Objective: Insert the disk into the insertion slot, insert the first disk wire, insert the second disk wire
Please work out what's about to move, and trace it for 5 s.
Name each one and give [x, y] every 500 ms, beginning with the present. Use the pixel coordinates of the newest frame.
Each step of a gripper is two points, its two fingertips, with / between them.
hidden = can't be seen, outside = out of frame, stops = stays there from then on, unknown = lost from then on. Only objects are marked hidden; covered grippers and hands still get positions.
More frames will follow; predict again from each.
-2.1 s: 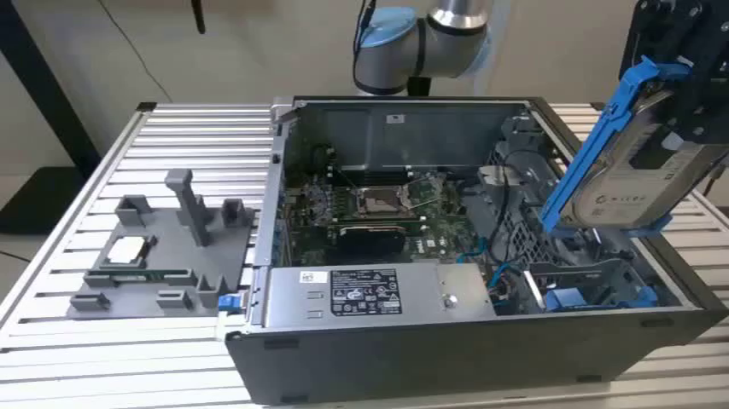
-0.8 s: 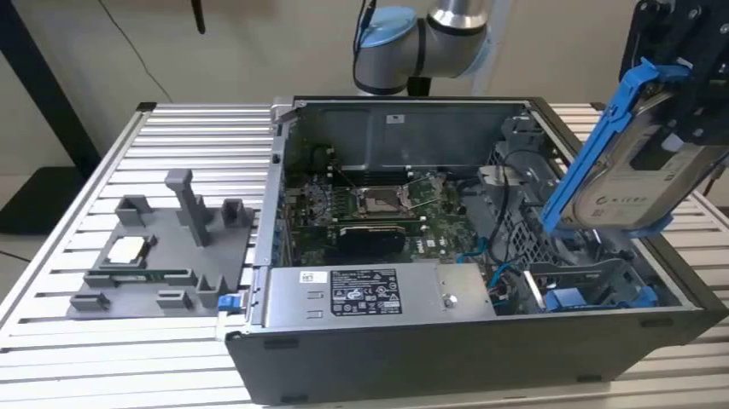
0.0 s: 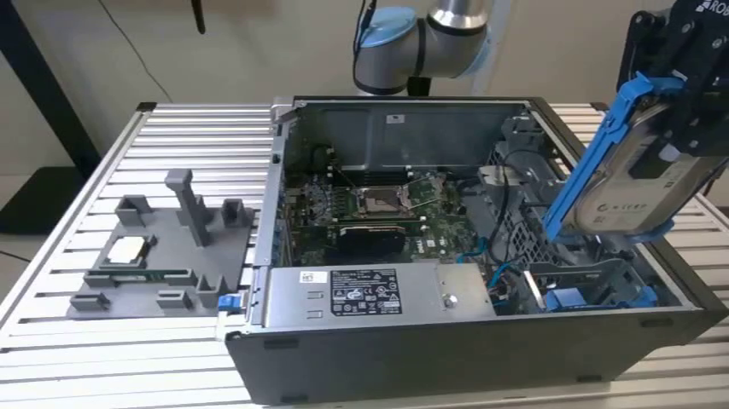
hard disk in blue caddy: [634, 168] [634, 172] [632, 177] [629, 183] [624, 191] [622, 200] [619, 208] [615, 216] [612, 221] [609, 226] [606, 231]
gripper: [624, 157]/[642, 175] [623, 164]/[640, 181] [622, 164]/[639, 182] [618, 172]/[634, 189] [613, 180]/[629, 198] [611, 189]/[626, 207] [609, 197]/[624, 215] [607, 203]/[621, 221] [604, 208]/[619, 226] [603, 212]/[617, 230] [601, 215]/[616, 233]

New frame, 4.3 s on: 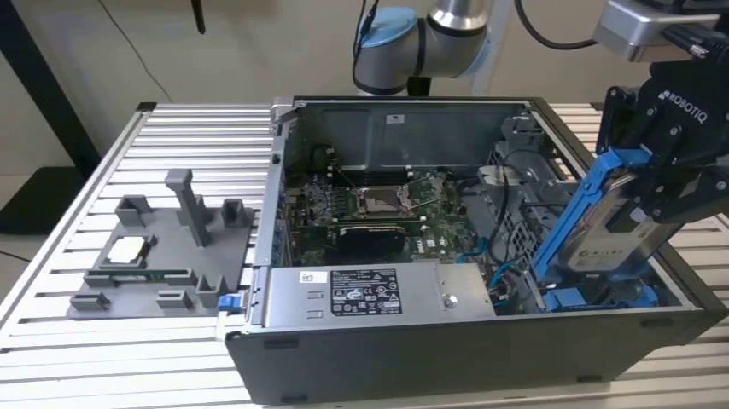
hard disk in blue caddy: [611, 224] [607, 229] [604, 234] [601, 239] [597, 244] [591, 256] [584, 269] [576, 283] [571, 293] stops
gripper: [604, 210]/[618, 228] [602, 214]/[616, 232] [600, 218]/[614, 237] [595, 225]/[609, 243] [591, 231]/[604, 249] [588, 230]/[605, 254] [591, 220]/[613, 250] [592, 212]/[613, 241] [584, 205]/[604, 233] [577, 199]/[596, 227] [571, 196]/[589, 224]

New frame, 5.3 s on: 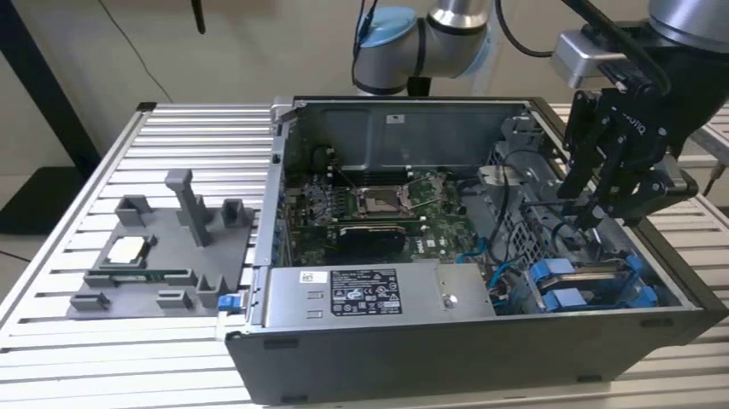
thin black disk wire: [551, 206] [551, 206] [552, 206] [552, 208] [557, 209] [561, 209] [566, 210] [570, 211] [572, 211] stops
gripper: [568, 197]/[585, 224] [568, 201]/[581, 221] [572, 208]/[576, 215] [572, 210]/[576, 217] [579, 214]/[584, 221] [588, 218]/[592, 225] [595, 223]/[599, 230] [601, 228]/[606, 235] [609, 234]/[614, 241] [612, 240]/[617, 247] [611, 241]/[617, 248]

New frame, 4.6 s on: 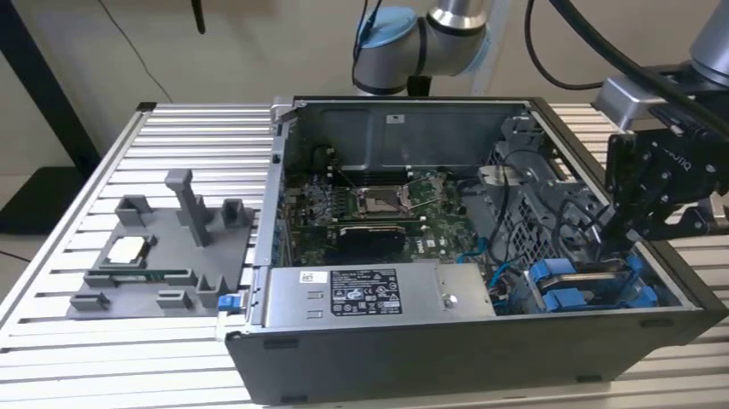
gripper: [612, 240]/[617, 247] [611, 241]/[616, 248] [611, 245]/[616, 252] [610, 249]/[615, 256] [608, 250]/[613, 257] [607, 252]/[612, 259] [604, 256]/[608, 263] [600, 260]/[605, 267] [597, 265]/[602, 272] [598, 262]/[603, 270] [607, 246]/[616, 259]

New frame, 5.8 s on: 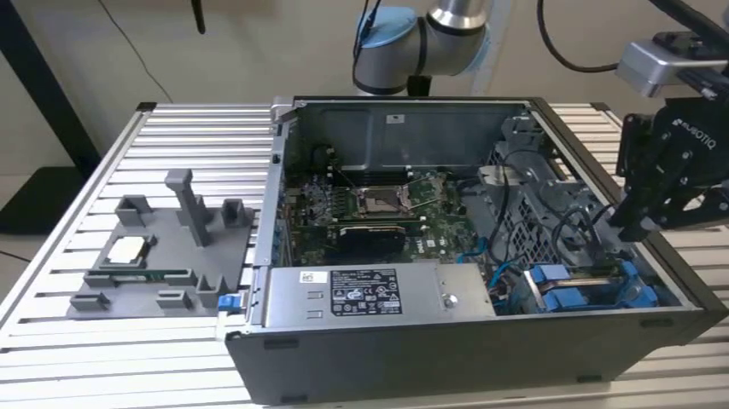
gripper: [620, 225]/[630, 238] [613, 216]/[622, 229] [622, 210]/[631, 223] [629, 208]/[637, 221] [633, 207]/[642, 220] [632, 212]/[635, 218] stops

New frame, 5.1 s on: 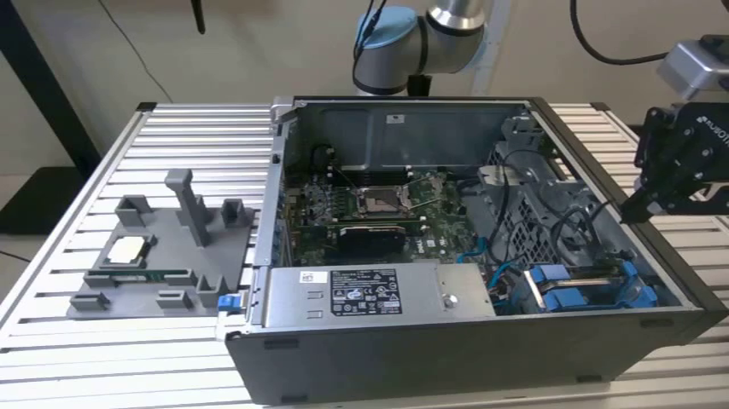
curved black disk wire: [597, 214] [588, 211] [579, 211] [568, 214] [559, 216] [560, 218] [561, 219] [562, 221] [563, 222] [563, 226] [563, 228]
gripper: [630, 213]/[633, 218] [621, 212]/[624, 217] [604, 213]/[606, 217] [590, 214]/[593, 219] [586, 216]/[589, 221] [585, 220]/[588, 225] [588, 225]/[590, 229] [591, 232]/[594, 236] [589, 233]/[592, 238] [588, 240]/[591, 245] [589, 248]/[591, 253]

